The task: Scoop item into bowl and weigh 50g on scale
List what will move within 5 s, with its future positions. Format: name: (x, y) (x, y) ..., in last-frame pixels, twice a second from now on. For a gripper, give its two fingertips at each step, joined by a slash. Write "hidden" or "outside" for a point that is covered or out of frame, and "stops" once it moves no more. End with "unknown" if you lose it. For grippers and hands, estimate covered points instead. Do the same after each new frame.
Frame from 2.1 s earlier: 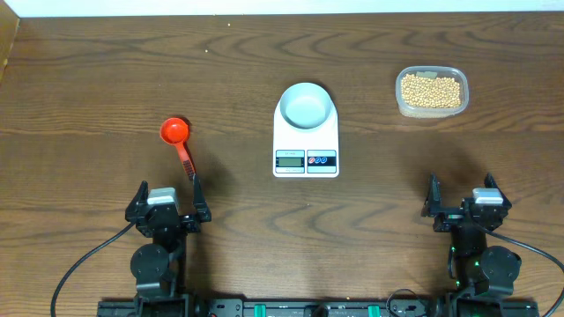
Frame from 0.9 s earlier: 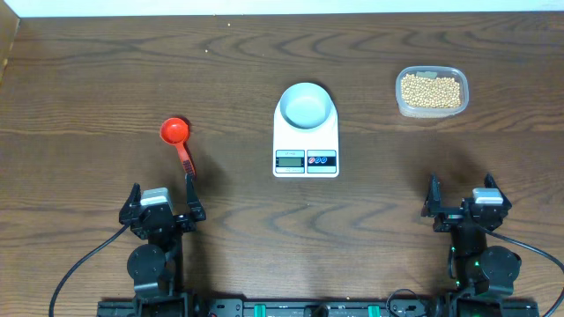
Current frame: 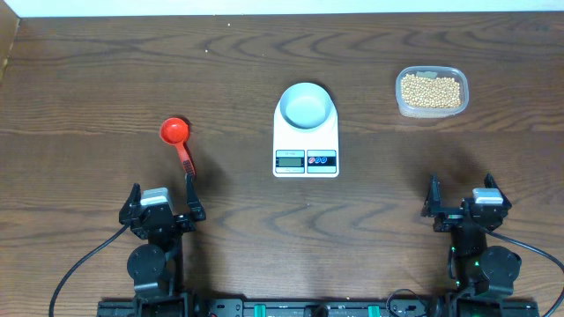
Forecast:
robot's left gripper: (138, 183)/(186, 178) (137, 183)/(186, 178) (140, 184)/(188, 179) (135, 173)/(184, 169) (141, 140)/(189, 141) (134, 124)/(179, 122) (136, 119)/(179, 117) (126, 133)/(158, 126) (135, 132)/(161, 125) (153, 133)/(173, 129) (155, 129)/(169, 127)
robot's right gripper: (433, 177)/(483, 176) (433, 177)/(483, 176) (431, 177)/(481, 175) (436, 166)/(489, 163) (439, 151)/(492, 147) (436, 130)/(487, 125) (423, 109)/(468, 106) (412, 110)/(450, 106) (406, 112)/(442, 107) (403, 113)/(437, 109) (403, 113)/(437, 109)

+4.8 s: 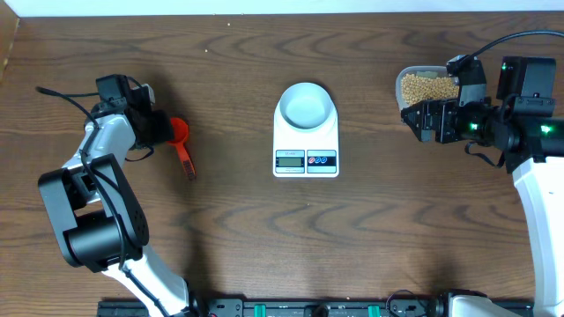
red measuring scoop: (178, 141) (178, 141) (180, 137) (177, 90) (224, 77) (254, 81) (263, 86) (272, 90) (279, 92) (290, 93) (355, 75)
robot's left gripper: (155, 130)/(170, 127) (158, 132)/(170, 129) (164, 130)/(165, 130) (146, 86)/(147, 85) (221, 82)/(222, 80) (244, 89)/(244, 88) (259, 97)/(259, 96) (261, 100)/(261, 99) (267, 102)/(267, 101) (262, 117)/(274, 85) (248, 108)/(276, 91)
robot's right gripper: (403, 113)/(437, 109) (403, 113)/(437, 109) (403, 113)/(437, 109) (396, 91)/(428, 90) (335, 74)/(359, 72) (298, 86)/(319, 84) (286, 95)/(303, 92) (290, 95)/(299, 93) (293, 95)/(297, 94) (299, 96)/(299, 96) (366, 71)/(366, 71)

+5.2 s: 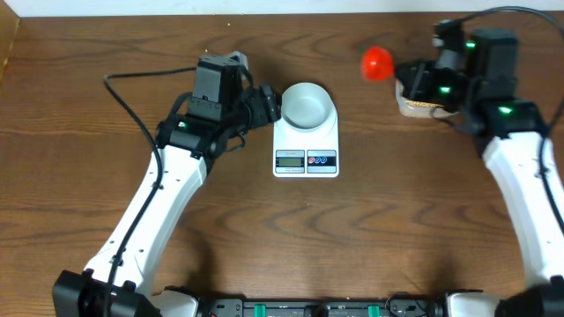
red measuring scoop: (387, 66) (436, 67) (440, 73) (440, 77) (440, 81) stops
robot's left gripper: (248, 102)/(280, 98) (260, 111)/(296, 117) (274, 122)/(318, 135) (295, 142)/(331, 153) (319, 161)/(351, 176) (319, 155)/(350, 169) stops
robot's right gripper: (399, 70)/(399, 70) (445, 69)/(445, 69) (449, 75)/(449, 75) (449, 77)/(449, 77) (448, 82)/(448, 82) stops

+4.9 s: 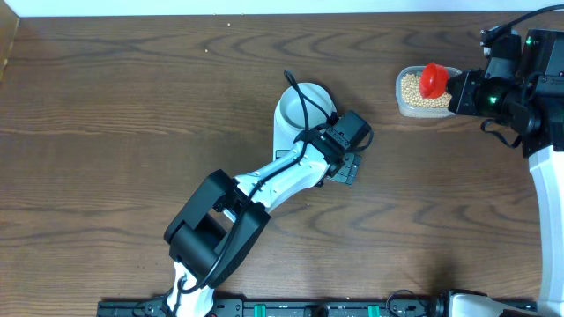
robot's left gripper: (315, 154)/(346, 169) (320, 136)/(355, 152) (320, 134)/(355, 152) (320, 135)/(355, 155) (324, 151)/(356, 171) (319, 156)/(351, 174) (315, 156)/(347, 173) stops

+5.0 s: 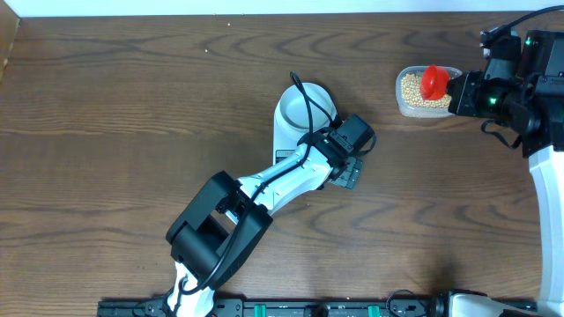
robot's left gripper: (315, 156)/(347, 173) (315, 157)/(347, 173) (316, 157)/(347, 173) (317, 155)/(349, 171) (327, 142)/(360, 162) (301, 106)/(344, 125) (275, 98)/(317, 106) (279, 104)/(317, 110) (268, 118)/(304, 124) (258, 119)/(293, 139) (255, 117)/(292, 139)

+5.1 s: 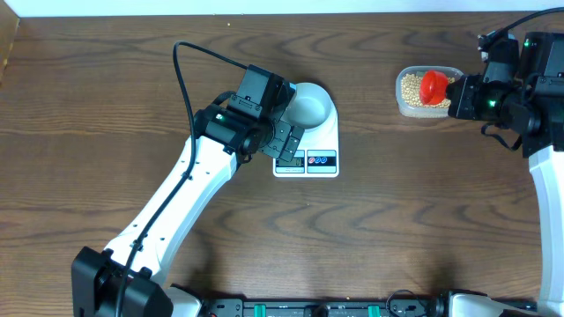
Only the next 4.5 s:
red measuring scoop: (440, 89) (440, 89) (457, 71) (452, 79) (448, 87) (437, 87) (429, 89) (428, 89) (441, 91) (449, 86)
robot's right gripper: (448, 89)/(448, 89) (448, 89)/(448, 89) (465, 71)/(465, 71) (461, 77)/(461, 77) (456, 85)/(456, 85) (444, 88)/(444, 88) (434, 94)/(434, 94) (435, 94)/(435, 94) (459, 94)/(459, 94) (470, 91)/(470, 91)

